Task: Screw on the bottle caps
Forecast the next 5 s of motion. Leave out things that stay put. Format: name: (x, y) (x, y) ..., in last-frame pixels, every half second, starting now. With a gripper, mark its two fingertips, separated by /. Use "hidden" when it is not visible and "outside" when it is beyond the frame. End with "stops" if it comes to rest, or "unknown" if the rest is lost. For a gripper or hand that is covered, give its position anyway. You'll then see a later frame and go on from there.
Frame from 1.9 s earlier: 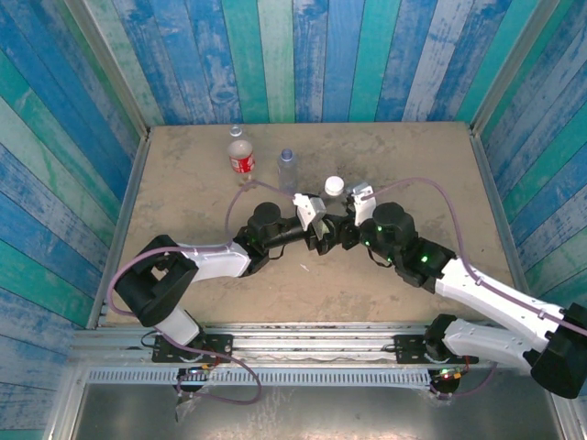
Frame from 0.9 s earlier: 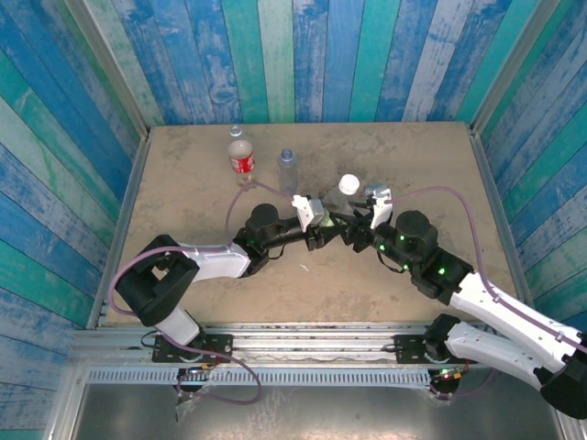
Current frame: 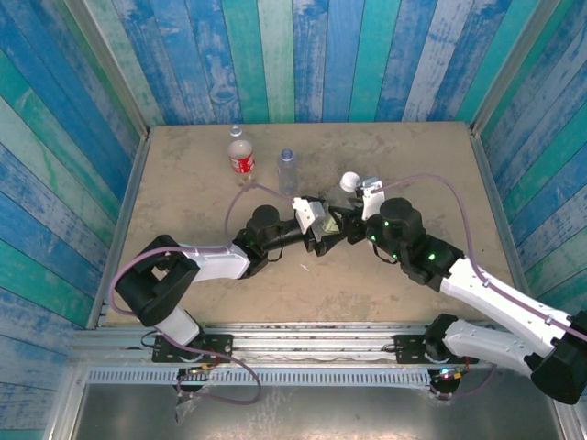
green-label bottle with white cap: (337, 207) (370, 168) (360, 153) stops
clear unlabelled bottle: (288, 172) (288, 172) (288, 172) (288, 172) (288, 172) (288, 172) (288, 172) (286, 177) (282, 184) (278, 191) (273, 199)
robot's left gripper: (334, 204)/(347, 234) (313, 211)/(331, 238) (304, 213)/(324, 238) (295, 210)/(317, 235) (291, 209)/(314, 232) (278, 194)/(302, 212) (271, 170)/(297, 182) (273, 154)/(299, 164) (282, 155)/(297, 161) (281, 164)/(295, 172) (263, 187)/(278, 196)
robot's right gripper: (332, 208)/(348, 201) (362, 167)/(379, 165) (352, 150)/(367, 148) (348, 149)/(366, 146) (346, 143)/(372, 137) (352, 161)/(381, 150) (336, 189)/(363, 171) (336, 191)/(363, 173) (335, 193)/(362, 175) (322, 208)/(347, 189) (307, 238)/(323, 225)

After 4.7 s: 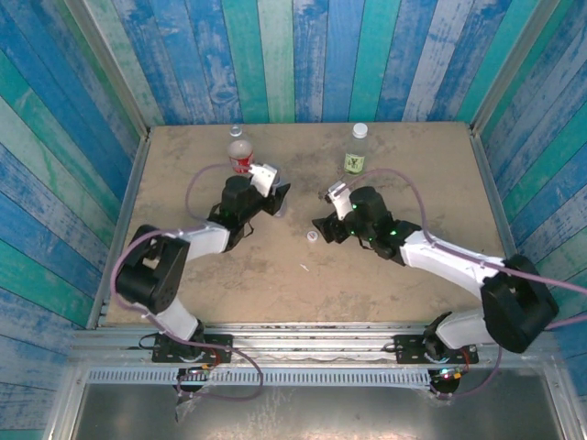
clear unlabelled bottle: (277, 193) (270, 203) (263, 213) (264, 214) (285, 225) (298, 229) (310, 232) (317, 234) stops
robot's left gripper: (274, 176)/(289, 185) (259, 192)/(274, 201) (259, 196)/(274, 205) (260, 196)/(275, 205) (286, 209)/(298, 220) (320, 216)/(330, 230) (320, 211)/(335, 235) (318, 214)/(333, 239) stops
robot's right gripper: (315, 222)/(335, 206) (303, 239)/(317, 227) (306, 238)/(316, 231) (308, 237)/(315, 231) (320, 230)/(327, 225) (347, 229)/(355, 225) (350, 230)/(358, 226) (343, 210)/(351, 206) (326, 207)/(334, 201) (318, 218)/(326, 212) (316, 219)/(323, 213)

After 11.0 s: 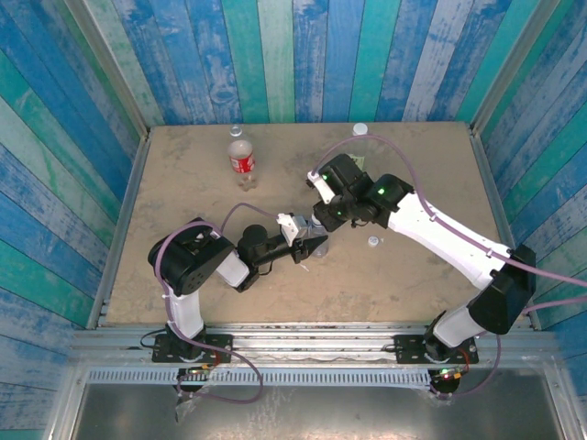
clear unlabelled bottle: (318, 236) (318, 236) (318, 236) (320, 236) (321, 236) (321, 236) (322, 237) (323, 240) (323, 245) stops
small white bottle cap: (317, 219) (317, 219) (317, 219) (319, 219) (321, 216) (321, 217) (321, 218) (322, 221) (324, 226) (326, 232) (327, 230)
robot's left gripper: (319, 224)/(326, 237) (319, 224)/(327, 237) (319, 224)/(327, 237) (320, 224)/(327, 237) (322, 223)/(329, 234) (322, 223)/(329, 235) (323, 225)/(329, 237) (322, 225)/(329, 237) (329, 238)/(333, 252) stops
robot's right gripper: (316, 215)/(326, 208) (320, 216)/(327, 211) (318, 214)/(326, 209) (318, 214)/(322, 212) (327, 228)/(331, 226) (320, 213)/(327, 210) (324, 218)/(328, 217) (321, 224)/(333, 218) (322, 233)/(329, 213) (324, 242)/(325, 228) (324, 239)/(325, 230)

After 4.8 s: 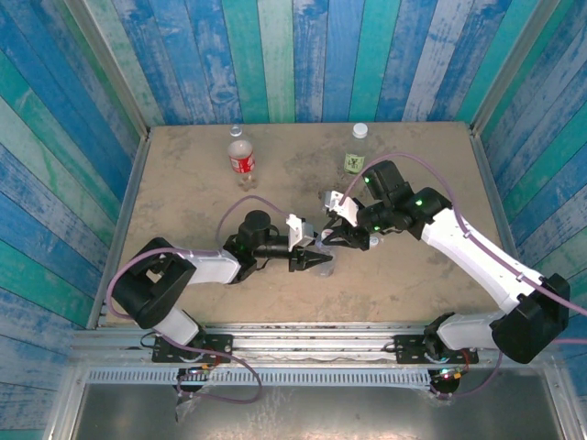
clear unlabelled bottle: (324, 254) (321, 240) (321, 233) (326, 241) (326, 244) (324, 245) (323, 247) (320, 246) (327, 237) stops
small white bottle cap: (327, 236) (327, 221) (329, 213) (335, 222) (335, 225) (333, 226) (331, 226) (328, 226) (337, 218) stops
robot's left gripper: (330, 242)/(331, 257) (324, 227)/(330, 240) (324, 220)/(330, 233) (333, 229)/(336, 244) (335, 236)/(336, 252) (334, 236)/(335, 251) (334, 230)/(336, 256) (334, 233)/(336, 247) (334, 225)/(339, 238) (336, 229)/(338, 244) (336, 235)/(337, 251)
robot's right gripper: (324, 241)/(325, 231) (323, 224)/(329, 217) (325, 215)/(338, 210) (327, 230)/(337, 211) (330, 231)/(337, 214) (329, 230)/(332, 222) (326, 228)/(329, 219) (325, 224)/(328, 216) (331, 214)/(342, 211) (339, 218)/(354, 199) (329, 230)/(334, 216)

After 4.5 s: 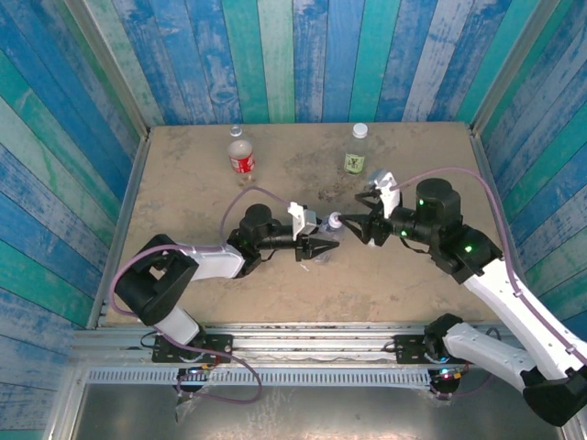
clear unlabelled bottle: (327, 238) (327, 237) (326, 236) (326, 235) (351, 216) (374, 189) (387, 169) stops
small white bottle cap: (336, 220) (335, 219) (334, 218) (333, 217) hidden hidden hidden hidden hidden hidden (393, 149)
robot's left gripper: (336, 229)/(338, 244) (336, 235)/(337, 251) (336, 235)/(336, 251) (331, 222)/(336, 237) (322, 209)/(335, 238) (303, 219)/(320, 245) (292, 219)/(311, 244) (289, 217)/(309, 241) (265, 204)/(291, 222) (220, 166)/(252, 172) (221, 142)/(252, 146)
robot's right gripper: (340, 217)/(355, 199) (329, 230)/(334, 216) (328, 227)/(332, 219) (324, 217)/(332, 211) (336, 208)/(345, 205) (385, 162)/(395, 161) (386, 145)/(395, 144) (380, 146)/(401, 145) (382, 146)/(416, 141) (365, 177)/(399, 164) (370, 190)/(405, 177)

